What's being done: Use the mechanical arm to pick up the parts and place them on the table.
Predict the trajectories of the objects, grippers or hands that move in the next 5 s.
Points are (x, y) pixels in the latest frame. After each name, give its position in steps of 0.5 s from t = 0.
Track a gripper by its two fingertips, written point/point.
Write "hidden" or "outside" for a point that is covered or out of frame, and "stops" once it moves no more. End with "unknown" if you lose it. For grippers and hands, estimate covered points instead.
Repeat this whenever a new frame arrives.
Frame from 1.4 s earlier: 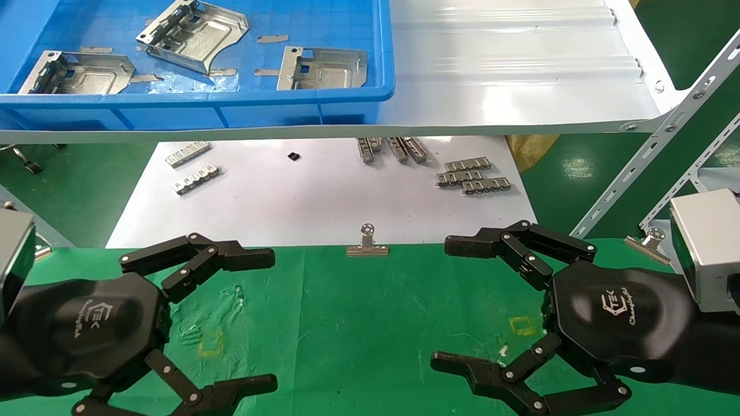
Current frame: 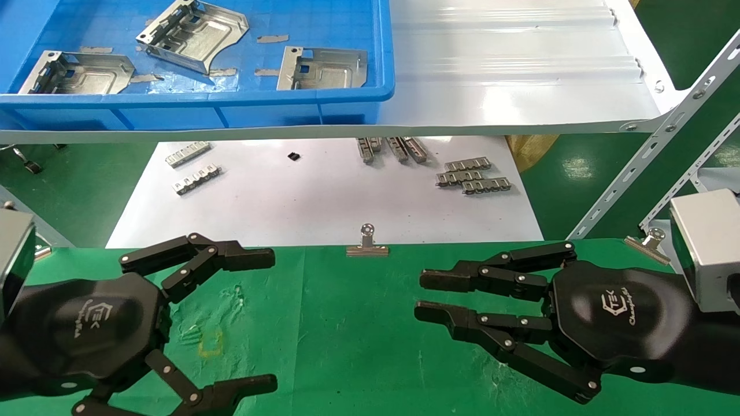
stamped metal bracket: (193, 36) (193, 36) (193, 36) (193, 38) (187, 37) (178, 34) (180, 25) (208, 26) (234, 146) (217, 264) (213, 335)
robot's left gripper: (261, 368)/(259, 266) (263, 135)/(235, 70) (241, 10)/outside (208, 25)/outside (196, 29)/(158, 8) (177, 14)/(158, 4) outside outside (259, 99)/(256, 85) (247, 255)/(247, 244) (238, 302)/(238, 293)
robot's right gripper: (419, 315)/(423, 278) (418, 300)/(419, 291) (418, 298)/(419, 293) (418, 300)/(419, 291) (419, 316)/(423, 277) (427, 343)/(434, 257) (436, 360)/(443, 247) stops

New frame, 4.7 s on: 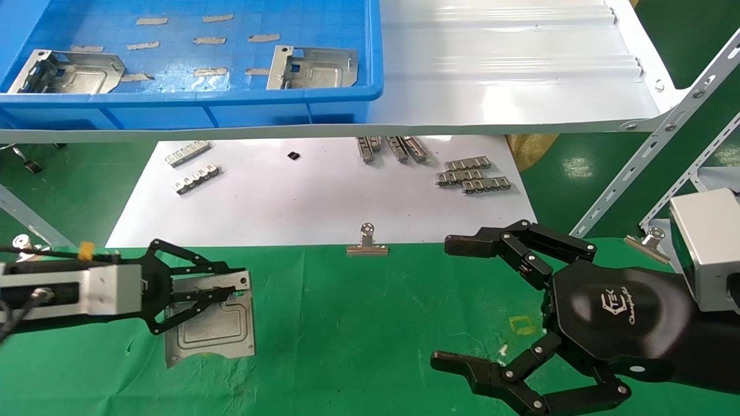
stamped metal bracket: (209, 319) (212, 336) stops
robot's left gripper: (239, 282)/(239, 272) (237, 310)/(238, 301) (236, 307)/(235, 290) (230, 316)/(225, 281) (238, 316)/(229, 265) (251, 308)/(239, 249) (258, 311)/(247, 243) (261, 346)/(256, 257) (261, 389)/(262, 280) (261, 381)/(261, 276) (261, 379)/(261, 275)

